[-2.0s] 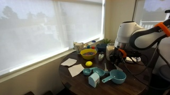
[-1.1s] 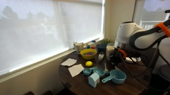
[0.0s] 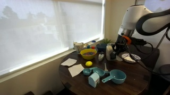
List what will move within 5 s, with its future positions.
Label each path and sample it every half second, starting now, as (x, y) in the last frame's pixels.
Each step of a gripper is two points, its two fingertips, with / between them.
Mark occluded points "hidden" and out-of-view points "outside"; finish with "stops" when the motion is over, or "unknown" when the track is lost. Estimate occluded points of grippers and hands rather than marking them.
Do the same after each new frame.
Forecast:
translucent white plastic spoon: (117, 57) (119, 54) (120, 51) (121, 48) (123, 43) (124, 39) (119, 38) (115, 39) (113, 41) (112, 43) (113, 43)
gripper: (117, 56)/(115, 56) (117, 54)/(116, 54) (118, 52)/(117, 52) (121, 47)/(120, 47) (124, 42)/(122, 42) (124, 40)/(123, 39) (119, 39)/(117, 38) (115, 38)/(114, 38) (112, 38)/(111, 38) stops

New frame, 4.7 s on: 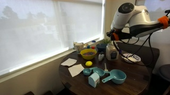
gripper: (112, 37)/(111, 37) (113, 36)/(112, 36) (113, 34)/(112, 34) (113, 32)/(112, 32) (113, 32)/(112, 33) (112, 32)/(111, 33) (114, 32)/(112, 33) (115, 32)/(114, 33) (117, 32)/(116, 33) (118, 33)/(116, 33) (115, 34)/(113, 34)

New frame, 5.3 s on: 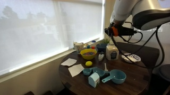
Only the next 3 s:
translucent white plastic spoon: (110, 40) (108, 52) (110, 61) (114, 65) (115, 66) stops
gripper: (111, 36)/(110, 36) (103, 46)/(102, 46) (109, 59)/(107, 60) (113, 62)/(111, 63) (113, 64)/(112, 65) (115, 60)/(109, 61) (121, 48)/(111, 50)

